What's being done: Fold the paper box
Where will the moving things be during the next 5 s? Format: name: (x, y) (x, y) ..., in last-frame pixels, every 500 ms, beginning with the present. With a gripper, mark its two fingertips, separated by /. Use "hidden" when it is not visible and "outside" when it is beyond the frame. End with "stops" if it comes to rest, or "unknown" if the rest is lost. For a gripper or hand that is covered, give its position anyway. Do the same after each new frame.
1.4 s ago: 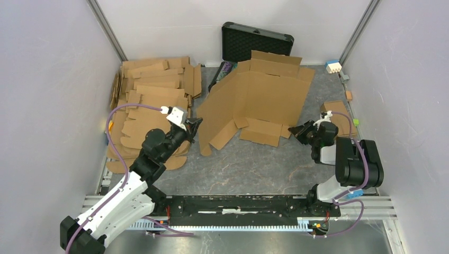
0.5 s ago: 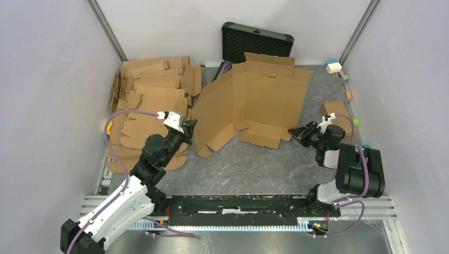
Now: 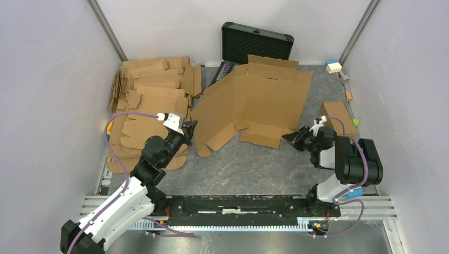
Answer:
robot's right gripper: (283, 136)/(285, 137) (288, 133)/(288, 133) (287, 144)/(287, 144) (283, 147)/(283, 148) (282, 140)/(282, 141) (279, 138)/(280, 142) (283, 133)/(287, 137) (295, 120)/(307, 122) (290, 97)/(306, 96) (284, 87)/(295, 83) (284, 93)/(288, 92)

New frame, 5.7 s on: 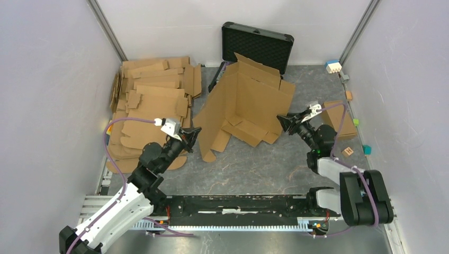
brown cardboard box blank: (245, 107) (248, 109) (252, 111) (253, 112) (252, 116) (248, 117) (244, 115) (245, 113) (247, 114) (250, 112) (251, 113)
robot's right gripper: (277, 115)/(282, 113) (279, 127)/(288, 123) (277, 130)/(293, 124) (280, 122)/(296, 117) (271, 138)/(287, 130) (262, 154)/(276, 143) (258, 165)/(272, 152) (261, 156)/(276, 146) (260, 154)/(277, 145) (269, 149)/(285, 145) (279, 144)/(285, 143)

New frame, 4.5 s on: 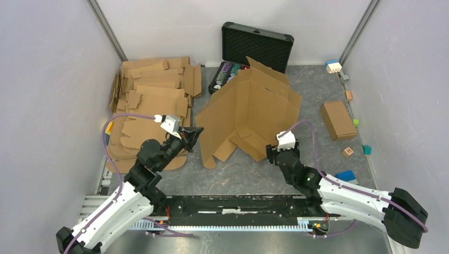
robot's left gripper: (203, 127)/(203, 127) (203, 127)/(203, 127) (205, 128)/(205, 128) (208, 133)/(208, 133) (209, 135)/(209, 135) (209, 135)/(209, 135) (209, 134)/(209, 134) (209, 134)/(209, 134) (210, 134)/(210, 134) (215, 138)/(215, 138) (216, 142)/(216, 142)
robot's right gripper: (269, 148)/(286, 145) (279, 144)/(285, 143) (278, 142)/(281, 141) (278, 146)/(284, 145) (272, 146)/(279, 145) (273, 142)/(283, 141) (273, 135)/(285, 134) (277, 127)/(289, 126) (285, 124)/(287, 124) (285, 134)/(285, 134) (280, 133)/(280, 133)

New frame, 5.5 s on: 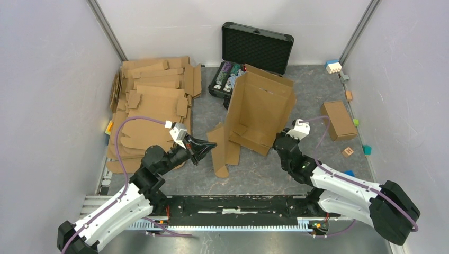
brown cardboard box blank: (254, 116) (253, 116) (253, 116) (252, 115) (250, 115) (248, 114) (249, 113) (251, 107) stops
robot's right gripper: (277, 133)/(279, 134) (275, 134)/(280, 135) (265, 135)/(279, 133) (258, 147)/(274, 139) (255, 150)/(271, 140) (253, 151)/(268, 140) (255, 150)/(269, 139) (257, 141)/(272, 133) (267, 128)/(285, 122) (277, 102)/(292, 99) (279, 86)/(291, 81)

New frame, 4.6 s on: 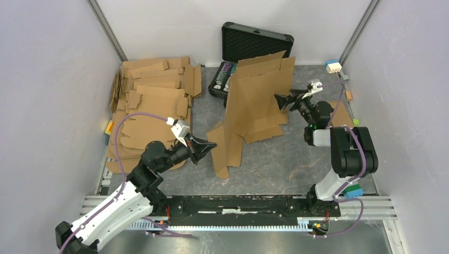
robot's left gripper: (217, 143)/(217, 143) (215, 141)/(215, 141) (215, 137)/(215, 137) (213, 138)/(213, 138) (204, 133)/(212, 136) (211, 129)/(211, 129) (215, 131)/(215, 131) (217, 133)/(217, 133) stops
robot's right gripper: (276, 94)/(291, 89) (280, 88)/(288, 84) (279, 100)/(281, 99) (284, 111)/(285, 111) (284, 112)/(285, 112) (283, 116)/(292, 114) (278, 126)/(290, 124) (272, 131)/(285, 129) (266, 133)/(282, 129) (276, 127)/(290, 127) (282, 128)/(294, 129)

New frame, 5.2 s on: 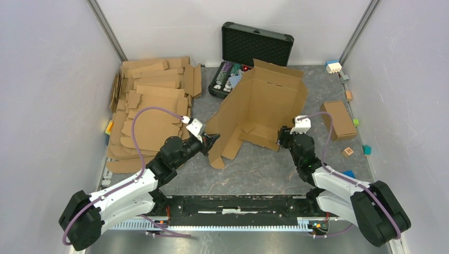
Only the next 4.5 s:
robot's right gripper: (278, 130)/(291, 130) (263, 137)/(280, 131) (260, 138)/(277, 132) (267, 133)/(285, 129) (269, 131)/(287, 127) (259, 140)/(277, 134) (254, 144)/(271, 137) (254, 141)/(271, 133) (284, 116)/(303, 115) (300, 81)/(316, 79)

